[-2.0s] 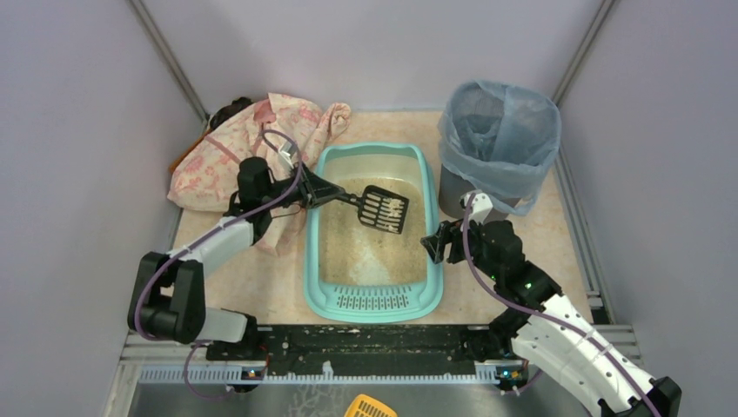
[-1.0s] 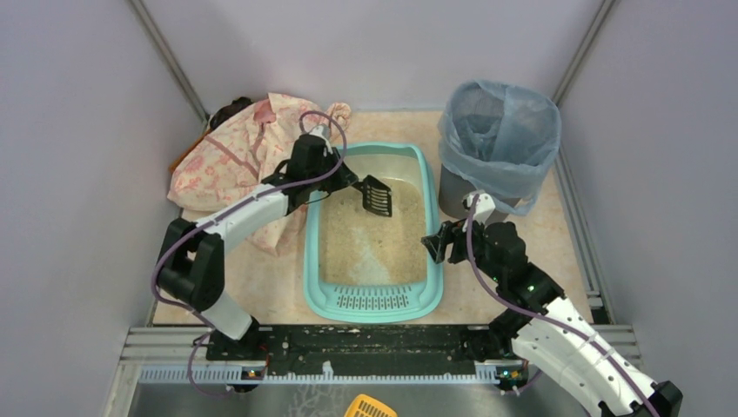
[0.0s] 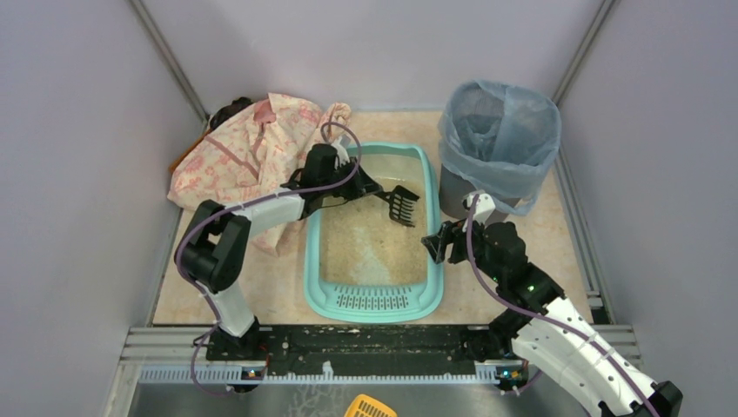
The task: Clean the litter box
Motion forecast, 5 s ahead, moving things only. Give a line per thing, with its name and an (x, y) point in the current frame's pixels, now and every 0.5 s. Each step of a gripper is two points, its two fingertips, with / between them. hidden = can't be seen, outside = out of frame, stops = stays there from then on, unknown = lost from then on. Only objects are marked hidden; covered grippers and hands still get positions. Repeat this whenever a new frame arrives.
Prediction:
black slotted litter scoop: (397, 203) (394, 208) (374, 194) (363, 187) (364, 196) (360, 179) (370, 147) (404, 107) (444, 83) (474, 100) (486, 118)
beige litter clump: hidden hidden (386, 198) (380, 198) (382, 207) (376, 191) (389, 158) (423, 120) (462, 98) (485, 114) hidden
robot's left gripper: (381, 190)/(382, 189) (370, 192)/(371, 191) (350, 180)/(351, 179) (339, 185)/(340, 184) (334, 186)/(334, 184) (327, 171)/(327, 170) (335, 141)/(336, 139) (364, 97)/(365, 96) (409, 73)/(409, 72) (438, 86)/(439, 87) (453, 108)/(453, 111)

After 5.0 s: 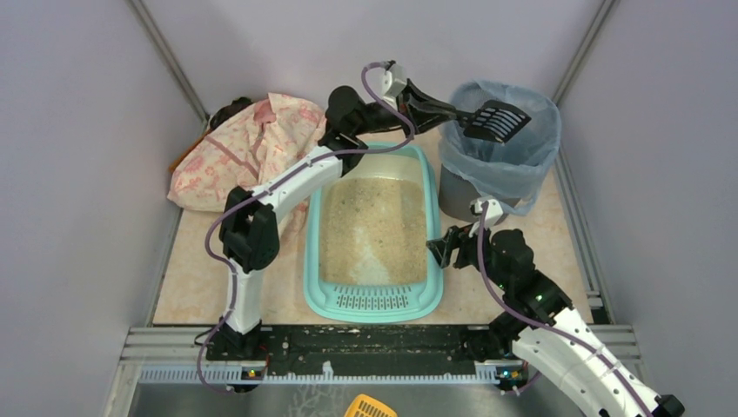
black slotted litter scoop: (487, 120) (483, 99) (419, 95) (353, 177) (341, 195) (345, 197) (349, 198) (361, 195) (377, 193) (374, 198) (385, 211)
robot's left gripper: (454, 109)/(454, 111) (444, 90)/(445, 93) (372, 92)/(374, 94) (334, 170)/(337, 171) (337, 179)/(340, 180) (347, 172)/(349, 173) (349, 178)/(352, 179) (369, 178)/(371, 179) (374, 176)/(377, 176) (362, 183)/(364, 183) (377, 192)/(379, 193)

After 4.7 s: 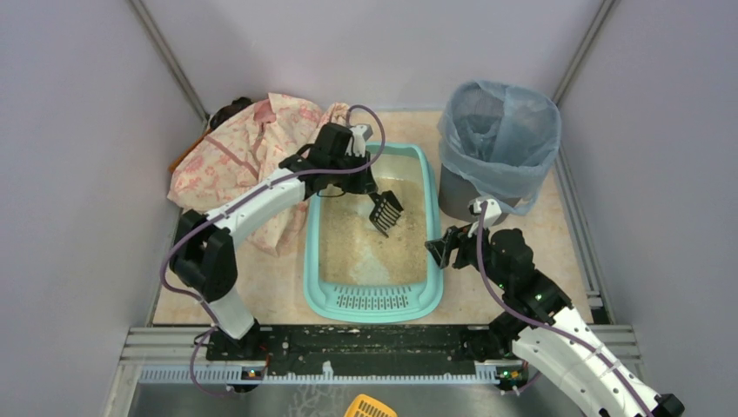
black slotted litter scoop: (383, 208) (386, 213) (378, 196) (370, 179) (362, 187) (358, 182) (369, 146) (398, 102) (456, 82) (471, 107) (461, 84)
beige litter clump: hidden hidden hidden (391, 182) (383, 187) (375, 182) (386, 147) (415, 108) (471, 97) hidden hidden
robot's left gripper: (374, 189)/(377, 189) (374, 197)/(376, 197) (368, 191)/(370, 191) (344, 162)/(345, 162) (330, 178)/(330, 177) (324, 173)/(324, 172) (327, 134)/(327, 133) (361, 97)/(362, 96) (421, 61)/(422, 60) (435, 106)/(435, 108) (429, 77)/(429, 79)

